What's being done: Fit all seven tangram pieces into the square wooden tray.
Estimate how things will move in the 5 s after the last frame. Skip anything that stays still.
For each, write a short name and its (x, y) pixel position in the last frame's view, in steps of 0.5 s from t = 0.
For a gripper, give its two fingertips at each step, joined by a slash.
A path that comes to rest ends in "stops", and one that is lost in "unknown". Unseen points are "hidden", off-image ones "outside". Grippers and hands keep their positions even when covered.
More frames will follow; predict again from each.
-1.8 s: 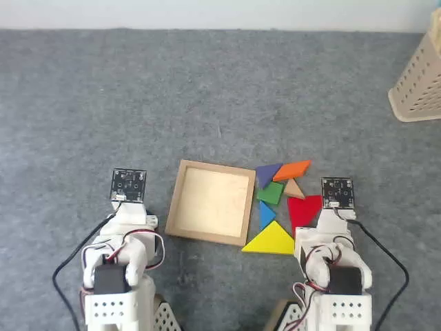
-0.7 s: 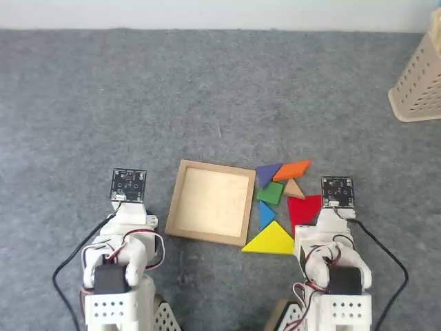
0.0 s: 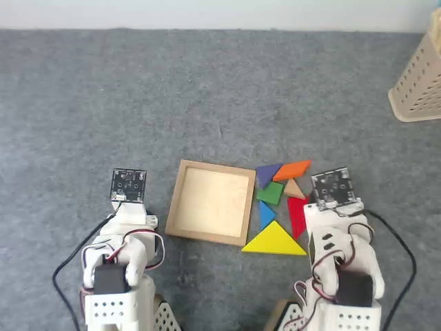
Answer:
large red triangle: (305, 210) (305, 210) (305, 210) (305, 210) (305, 210) (302, 204) (315, 205) (317, 204) (320, 202) stops
right gripper: (327, 217)/(332, 215) (302, 191)/(308, 190) (303, 200)/(316, 201) (303, 197)/(322, 199) (293, 194)/(315, 200) (291, 190)/(314, 201) (304, 190)/(326, 201) (306, 196)/(328, 200) (308, 202)/(329, 199) stops

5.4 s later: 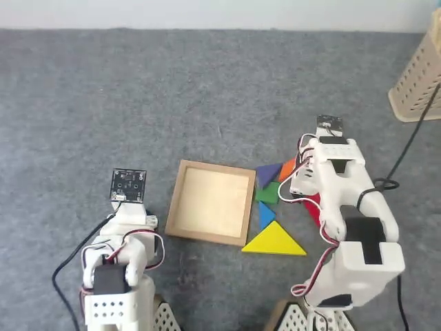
large red triangle: (322, 200) (304, 194) hidden (230, 182) (229, 182) (228, 182) (226, 181) (217, 184) stops
right gripper: (310, 200)/(331, 198) (293, 196)/(314, 191) (246, 192)/(265, 179) (231, 193)/(244, 176) (228, 193)/(240, 175) (233, 192)/(248, 177) (238, 190)/(255, 178) (227, 188)/(243, 174) (236, 178)/(250, 168) (244, 184)/(255, 178) (247, 194)/(256, 190)

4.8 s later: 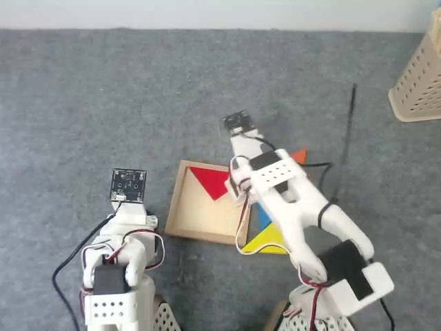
square wooden tray: (210, 203) (209, 203) (223, 199) (231, 194) (240, 190) stops
large red triangle: (218, 181) (216, 181) (225, 176) (232, 172) (240, 168) stops
large yellow triangle: (274, 242) (274, 242) (277, 244) (278, 245) (278, 246) (278, 246) (278, 245) (276, 244) (273, 249) (279, 255) (284, 255)
orange parallelogram: (293, 165) (293, 165) hidden hidden (309, 161) stops
green square: hidden hidden (276, 189) hidden hidden (296, 190) stops
small blue triangle: (266, 214) (266, 214) (269, 215) hidden hidden (287, 205) stops
right gripper: (248, 194)/(257, 190) (246, 192)/(254, 189) (260, 177)/(267, 175) (269, 196)/(278, 191) (279, 214)/(289, 208) (286, 245)/(294, 228) (282, 252)/(290, 229) (283, 245)/(293, 223) (280, 250)/(290, 229) (286, 259)/(295, 237) (291, 258)/(300, 237)

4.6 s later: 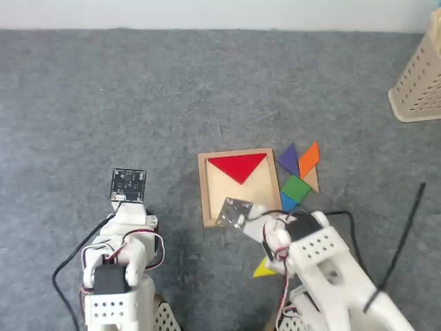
large yellow triangle: (280, 257) (285, 254) (290, 252) (295, 250) (298, 247) (297, 246) (295, 243) (295, 238) (295, 238) (294, 239) (296, 243)
right gripper: (288, 261)/(297, 239) (291, 258)/(301, 236) (295, 255)/(304, 234) (298, 252)/(308, 231) (300, 248)/(310, 227) (297, 254)/(302, 231) (299, 249)/(305, 227) (298, 244)/(306, 222) (297, 239)/(307, 220) (293, 232)/(306, 214) (298, 255)/(300, 231)

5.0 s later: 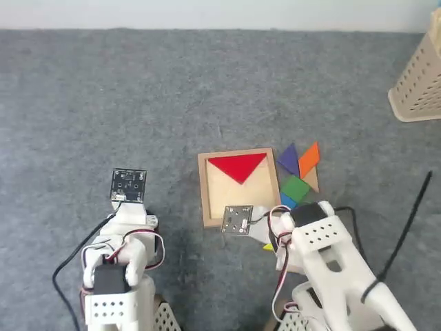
large yellow triangle: (296, 243) (295, 240) (295, 237) (294, 234) (289, 223) (285, 232) (285, 232) (285, 231) (286, 231) (288, 233) (274, 216)
right gripper: (298, 255)/(300, 231) (297, 251)/(302, 227) (297, 247)/(303, 224) (296, 241)/(305, 220) (292, 230)/(305, 210) (285, 240)/(297, 219) (282, 242)/(295, 220) (281, 244)/(294, 221) (281, 243)/(294, 221) (283, 243)/(297, 223) (268, 223)/(284, 206)

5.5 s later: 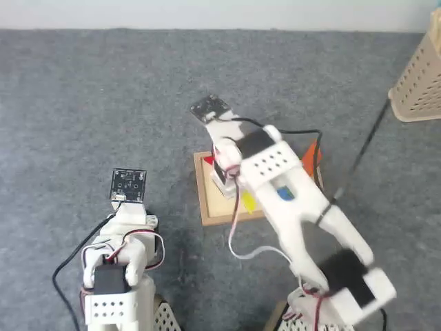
large yellow triangle: (248, 184) (227, 185) (216, 192) (216, 192) (216, 192) (217, 191) (217, 190) (217, 189) (217, 188) (214, 185) (214, 184)
right gripper: (239, 188)/(258, 176) (217, 188)/(239, 180) (205, 197)/(232, 188) (228, 179)/(248, 174) (240, 190)/(251, 185) (238, 193)/(246, 188) (234, 193)/(241, 188) (239, 190)/(246, 185) (239, 189)/(245, 185) (233, 185)/(239, 181) (234, 181)/(240, 177)

